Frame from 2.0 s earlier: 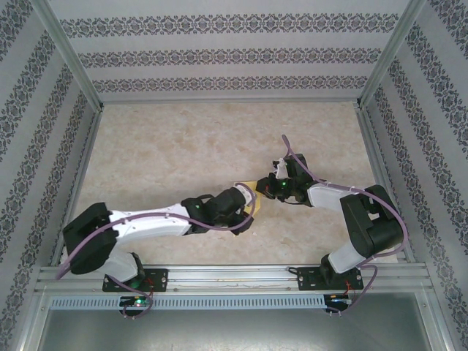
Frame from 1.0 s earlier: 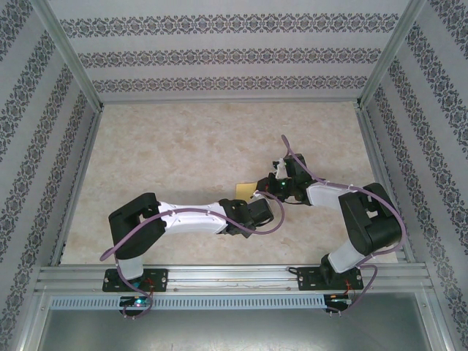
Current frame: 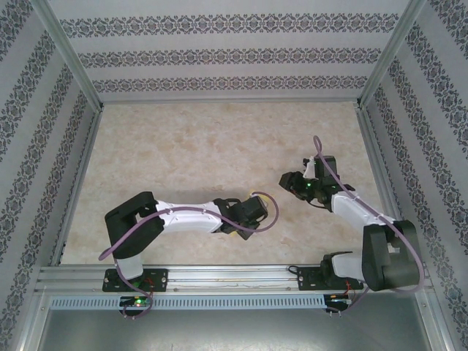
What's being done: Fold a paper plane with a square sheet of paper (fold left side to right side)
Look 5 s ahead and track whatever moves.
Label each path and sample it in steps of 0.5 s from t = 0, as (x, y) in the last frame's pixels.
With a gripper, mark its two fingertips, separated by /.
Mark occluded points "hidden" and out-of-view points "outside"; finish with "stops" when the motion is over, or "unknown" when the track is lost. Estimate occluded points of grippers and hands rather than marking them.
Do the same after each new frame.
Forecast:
yellow paper sheet: (247, 208) (251, 204) (254, 202) (258, 200) stops
robot's left gripper: (247, 222)/(247, 222) (250, 215)/(250, 215) (253, 212)/(253, 212) (256, 210)/(256, 210) (257, 210)/(257, 210) (255, 211)/(256, 211) (249, 206)/(253, 204) stops
robot's right gripper: (279, 182)/(286, 187) (277, 190)/(283, 194) (265, 194)/(271, 197) (259, 195)/(265, 199) (257, 198)/(263, 201) stops

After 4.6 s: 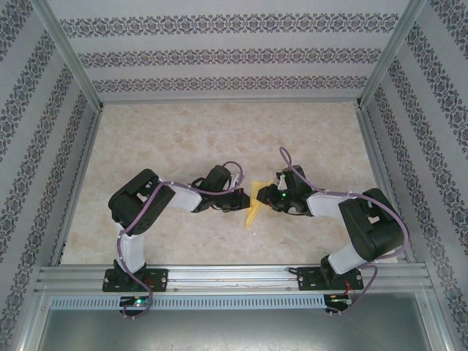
robot's left gripper: (251, 205)/(251, 205) (251, 205)/(251, 205) (251, 205)/(251, 205) (251, 206)/(251, 206) (251, 206)/(251, 206) (251, 206)/(251, 206) (251, 206)/(251, 206) (251, 206)/(251, 206) (251, 206)/(251, 206) (250, 205)/(253, 204) (238, 191)/(241, 190)

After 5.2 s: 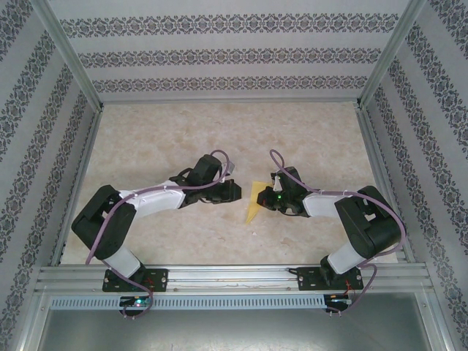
robot's left gripper: (241, 195)/(242, 195) (251, 210)/(252, 209) (253, 208)/(253, 208) (255, 208)/(255, 208) (255, 212)/(255, 212) (255, 215)/(255, 215) (254, 217)/(254, 217) (250, 219)/(250, 219) (247, 221)/(247, 221) stops

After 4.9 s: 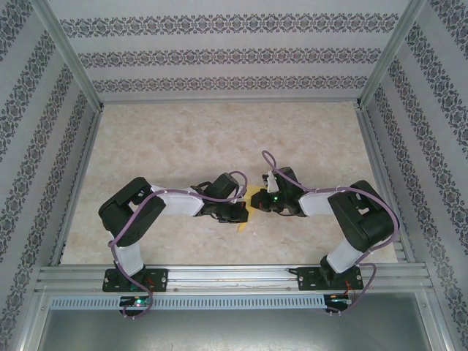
robot's right gripper: (250, 203)/(250, 203) (251, 202)/(251, 202) (258, 194)/(258, 194) (260, 192)/(260, 192) (267, 182)/(267, 182) (266, 177)/(266, 177) (252, 194)/(254, 195) (252, 197)/(254, 198) stops

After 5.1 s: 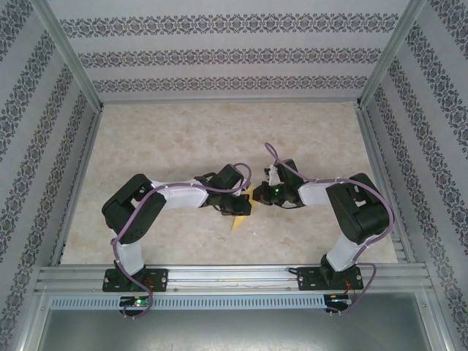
robot's left gripper: (249, 213)/(249, 213) (247, 218)/(247, 218) (246, 219)/(246, 219) (243, 223)/(243, 223) (242, 226)/(242, 226) (240, 228)/(240, 228) (238, 230)/(238, 230) (236, 232)/(236, 232) (232, 237)/(232, 237) (239, 220)/(239, 220) (244, 218)/(244, 218)

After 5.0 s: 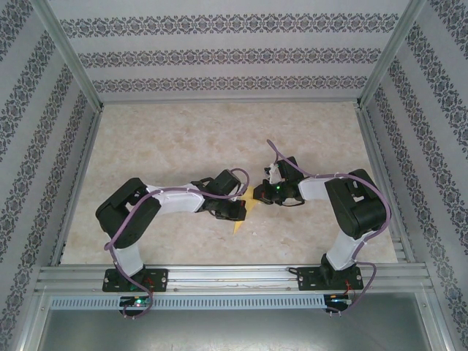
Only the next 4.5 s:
robot's left gripper: (243, 218)/(243, 218) (241, 219)/(241, 219) (242, 219)/(242, 219) (244, 215)/(244, 215) (256, 207)/(256, 207) (257, 208)/(257, 208) (255, 210)/(255, 210) (251, 214)/(251, 214) (251, 212)/(251, 212) (255, 208)/(256, 208)
robot's right gripper: (252, 198)/(252, 198) (254, 196)/(254, 197) (259, 190)/(259, 190) stops

